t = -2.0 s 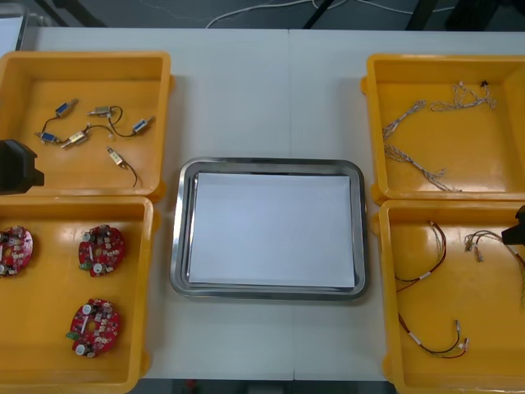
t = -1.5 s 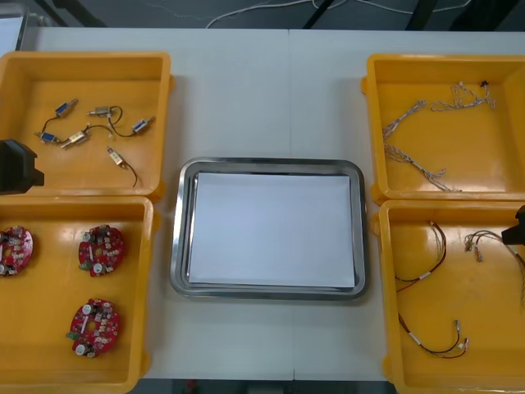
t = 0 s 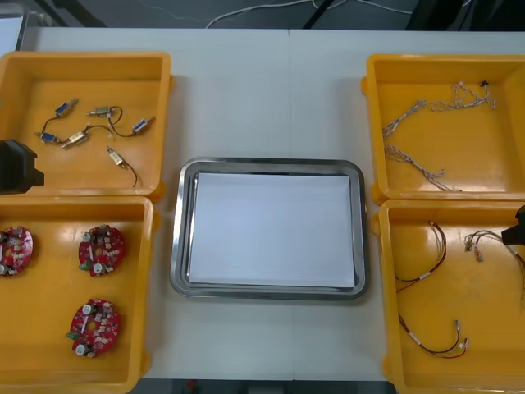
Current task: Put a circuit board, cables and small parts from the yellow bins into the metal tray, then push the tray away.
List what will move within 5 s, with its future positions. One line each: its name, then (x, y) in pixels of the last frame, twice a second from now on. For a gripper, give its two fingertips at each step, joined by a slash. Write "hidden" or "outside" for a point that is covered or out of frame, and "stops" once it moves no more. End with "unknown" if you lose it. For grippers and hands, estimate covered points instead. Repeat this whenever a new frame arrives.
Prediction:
robot's left gripper: (40, 181)/(6, 184) (40, 181)/(6, 184) (40, 181)/(6, 184) (40, 181)/(6, 184) (40, 181)/(6, 184) (40, 184)/(7, 188) (54, 201)/(22, 205) (29, 218)/outside (9, 244)/outside (13, 271)/outside (17, 287)/(1, 265)
robot's right gripper: (504, 240)/outside (504, 240)/outside (504, 240)/outside (504, 240)/outside (504, 240)/outside (503, 241)/outside (499, 261)/outside (480, 282)/(508, 300) (462, 297)/(486, 318) (457, 313)/(482, 334) (443, 312)/(466, 334)

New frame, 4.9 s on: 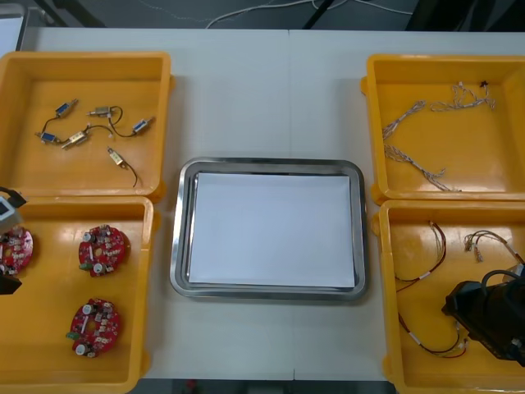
round red circuit board: (94, 328) (94, 328) (94, 328) (94, 328) (94, 328) (94, 328) (94, 328) (94, 328) (94, 326) (93, 318) (93, 315)
red, black and yellow cable harness: (431, 344) (431, 344) (431, 346) (429, 348) (437, 334) (445, 319) (453, 312) (450, 307) stops
robot's left gripper: (17, 285)/outside (22, 299)/(14, 270) (28, 315)/(28, 283) (44, 324)/(43, 294) (49, 331)/(49, 301) (58, 340)/(59, 311) (61, 343)/(63, 319) (65, 346)/(66, 326) (73, 346)/(74, 329) (74, 336)/(74, 333) (76, 336)/(76, 333)
robot's right gripper: (447, 311)/(469, 333) (443, 314)/(464, 336) (450, 324)/(459, 333) (456, 334)/(457, 335) (455, 316)/(456, 317) (485, 299)/(487, 301) (513, 298)/(516, 301) (500, 289)/outside (484, 288)/(506, 315) (463, 291)/(477, 321) (445, 289)/(454, 319)

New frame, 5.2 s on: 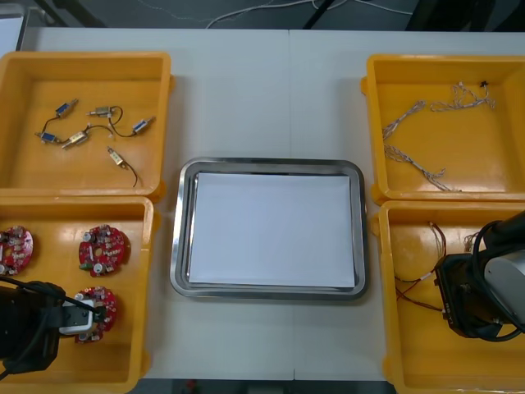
round red circuit board: (93, 314) (79, 286) (72, 244) (75, 216) (101, 214) (133, 214) hidden hidden hidden hidden hidden
red, black and yellow cable harness: (450, 307) (450, 307) (450, 307) (450, 307) (452, 301) (457, 298) (475, 275) (487, 259) (486, 257) (481, 250) (476, 240)
robot's left gripper: (72, 332)/(73, 329) (57, 304)/(57, 301) (47, 263)/(47, 259) (62, 242)/(60, 239) (98, 243)/(95, 242) (135, 243)/(132, 242) (164, 231)/(161, 230) (208, 228)/(205, 228) (210, 248)/(207, 248) (215, 261)/(212, 261) (227, 264)/(225, 264)
robot's right gripper: (438, 286)/(446, 315) (439, 293)/(445, 322) (437, 293)/(441, 322) (435, 291)/(439, 320) (439, 301)/(439, 302) (448, 306)/(448, 307) (471, 284)/(471, 285) (498, 266)/(499, 267) (502, 261)/(503, 261) (490, 263)/(491, 263) (486, 244)/(486, 244)

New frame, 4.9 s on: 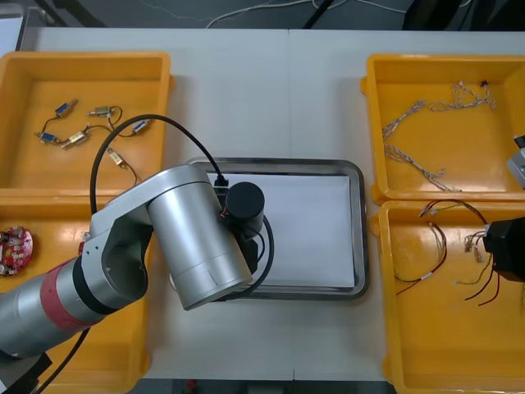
red, black and yellow cable harness: (477, 242) (476, 232) (472, 230) (469, 232) (461, 231) (423, 231) (388, 237) (347, 242) (305, 245) (299, 246) (294, 248)
robot's left gripper: (224, 263)/(221, 263) (232, 267)/(229, 267) (228, 263)/(225, 263) (232, 263)/(220, 263) (246, 266)/(218, 265) (231, 255)/(201, 255) (171, 216)/(140, 215) (108, 180)/(75, 184) (76, 155)/(43, 156) (64, 129)/(31, 132) (60, 123)/(27, 126)
robot's right gripper: (487, 245)/(488, 245) (486, 235)/(487, 234) (483, 231)/(484, 231) (479, 234)/(480, 234) (470, 233)/(471, 233) (428, 231)/(429, 231) (395, 241)/(395, 241) (352, 239)/(353, 238) (307, 236)/(307, 235) (300, 251)/(300, 250) (289, 259)/(289, 256)

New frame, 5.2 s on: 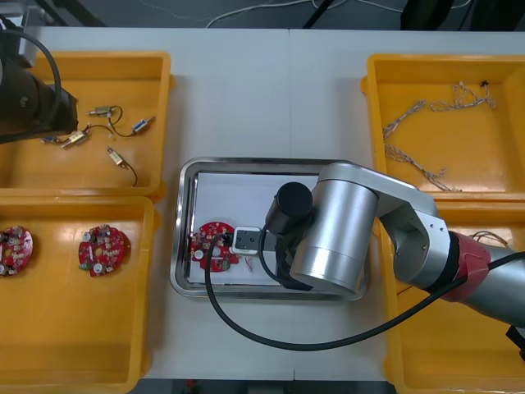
robot's left gripper: (71, 126)/(39, 130) (89, 147)/(60, 154) (97, 136)/(70, 145) (111, 132)/(86, 141) (120, 142)/(96, 151) (128, 148)/(105, 157) (132, 149)/(109, 159) (129, 153)/(107, 162) (122, 159)/(115, 162) (119, 156)/(112, 159) (96, 133)/(88, 136)
robot's right gripper: (288, 267)/(290, 247) (288, 266)/(291, 239) (301, 252)/(306, 223) (337, 207)/(350, 181) (375, 184)/(397, 166) (439, 175)/(467, 165) (477, 175)/(506, 171) (473, 173)/(502, 169) (449, 160)/(475, 157) (439, 169)/(460, 158) (430, 173)/(449, 161)

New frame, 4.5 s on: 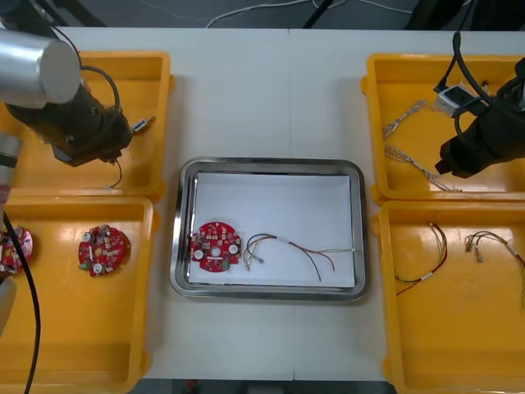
small metal solenoid with black lead: (114, 159) (125, 162) (136, 165) (158, 183) (185, 206) (199, 208) (206, 207) (204, 204) (207, 203) (213, 202) (213, 202)
white twisted wire bundle: (419, 169) (419, 169) (419, 169) (419, 169) (419, 169) (419, 169) (419, 167) (423, 161) (438, 152) (456, 142) (454, 139)
robot's left gripper: (119, 156)/(112, 159) (96, 133)/(88, 136) (131, 144)/(123, 147) (167, 186)/(159, 187) (194, 193)/(186, 193) (201, 200)/(194, 201) (209, 206)/(202, 207) (201, 200)/(194, 201) (209, 200)/(202, 201) (215, 194)/(208, 195) (220, 193)/(203, 195)
robot's right gripper: (439, 169)/(460, 158) (430, 173)/(449, 161) (421, 172)/(440, 161) (413, 175)/(432, 164) (412, 170)/(427, 161) (413, 170)/(425, 163) (420, 170)/(421, 170) (423, 162)/(424, 161) (442, 151)/(443, 151) (459, 144)/(459, 144) (458, 140)/(458, 139)

